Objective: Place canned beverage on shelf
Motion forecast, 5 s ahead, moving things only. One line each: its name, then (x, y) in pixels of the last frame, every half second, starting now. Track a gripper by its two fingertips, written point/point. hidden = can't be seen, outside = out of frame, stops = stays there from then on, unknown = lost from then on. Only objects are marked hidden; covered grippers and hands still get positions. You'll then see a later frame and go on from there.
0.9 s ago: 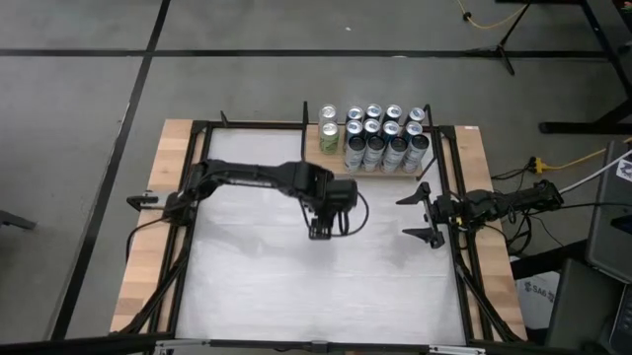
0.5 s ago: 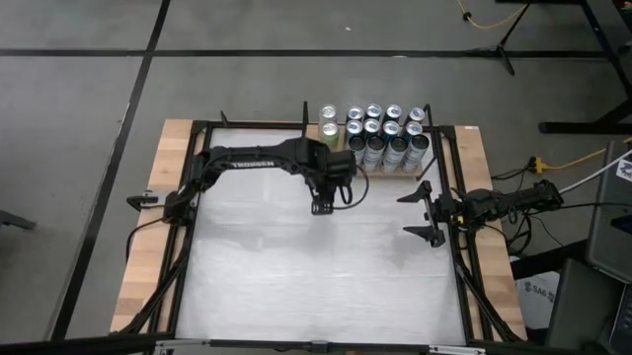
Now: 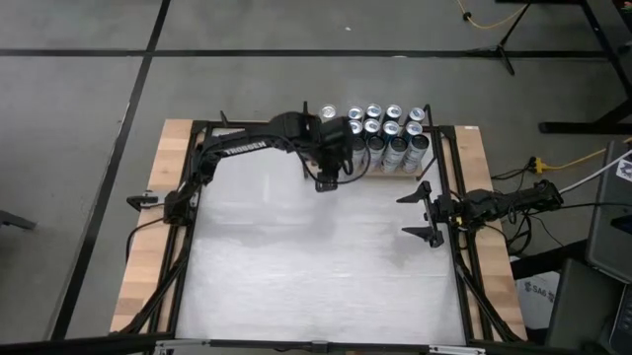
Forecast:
robot's left gripper: (335, 160)/(337, 175) (328, 137)/(331, 152) (328, 139)/(331, 153) (330, 141)/(334, 157) (336, 137)/(340, 154) (337, 133)/(342, 150) (344, 131)/(348, 149) (348, 128)/(352, 148) (294, 146)/(291, 171) (253, 163)/(254, 186) (229, 161)/(234, 179)

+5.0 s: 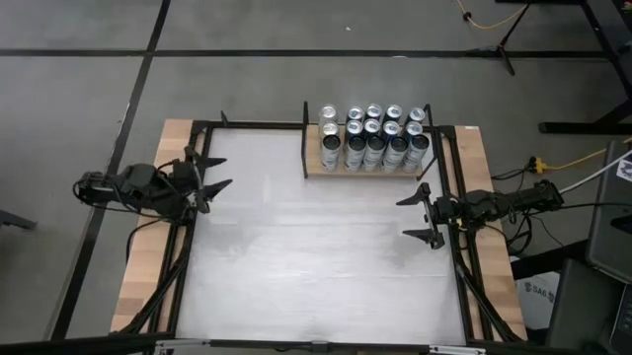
robot's left gripper: (229, 161)/(234, 179) (232, 166)/(237, 185) (243, 168)/(250, 185) (247, 168)/(251, 185) (251, 179)/(252, 197) stops

